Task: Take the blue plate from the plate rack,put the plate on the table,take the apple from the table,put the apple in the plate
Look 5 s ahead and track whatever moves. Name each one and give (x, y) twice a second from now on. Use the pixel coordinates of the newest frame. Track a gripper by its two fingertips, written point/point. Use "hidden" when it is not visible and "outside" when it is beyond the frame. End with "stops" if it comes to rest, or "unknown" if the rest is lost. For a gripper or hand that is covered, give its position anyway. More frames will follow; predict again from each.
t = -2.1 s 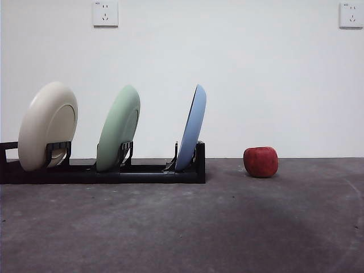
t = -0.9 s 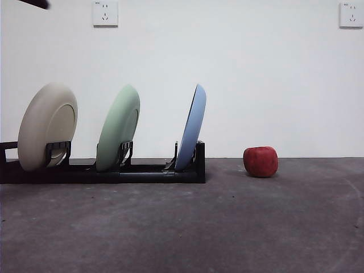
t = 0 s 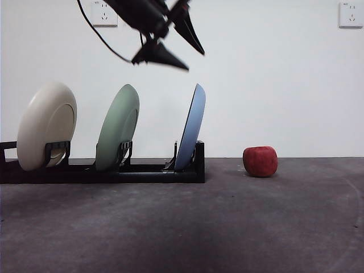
blue plate: (191, 127) (191, 127) (191, 127) (191, 125) (196, 105) (173, 58) (164, 58) (145, 184) (145, 213) stops
left gripper: (188, 70)/(204, 55) (188, 95)/(212, 78) (195, 106)/(216, 94) (203, 98)/(207, 98) (207, 72)/(211, 72) (192, 11)/(197, 12) (191, 20)/(196, 25) (170, 187)/(175, 193) (166, 220)/(174, 228) (154, 147)/(172, 152) (59, 2)/(66, 4)
right gripper: outside outside outside outside outside outside outside outside outside (303, 89)/(354, 109) (245, 118)/(287, 127)

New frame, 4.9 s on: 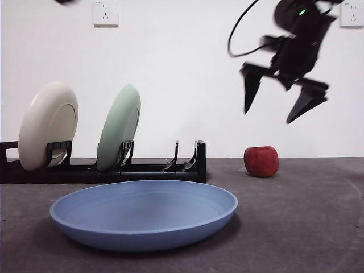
red apple: (260, 162) (260, 162) (263, 159) (221, 121) (160, 108) (144, 130) (148, 173) (147, 188) (143, 189) stops
right gripper: (246, 113)/(287, 123) (242, 154)/(283, 159) (243, 167)/(280, 170) (200, 129)/(238, 133) (131, 120)/(180, 124) (109, 144)/(168, 147) (112, 188)/(172, 185) (114, 198)/(176, 193) (115, 182)/(182, 182) outside outside

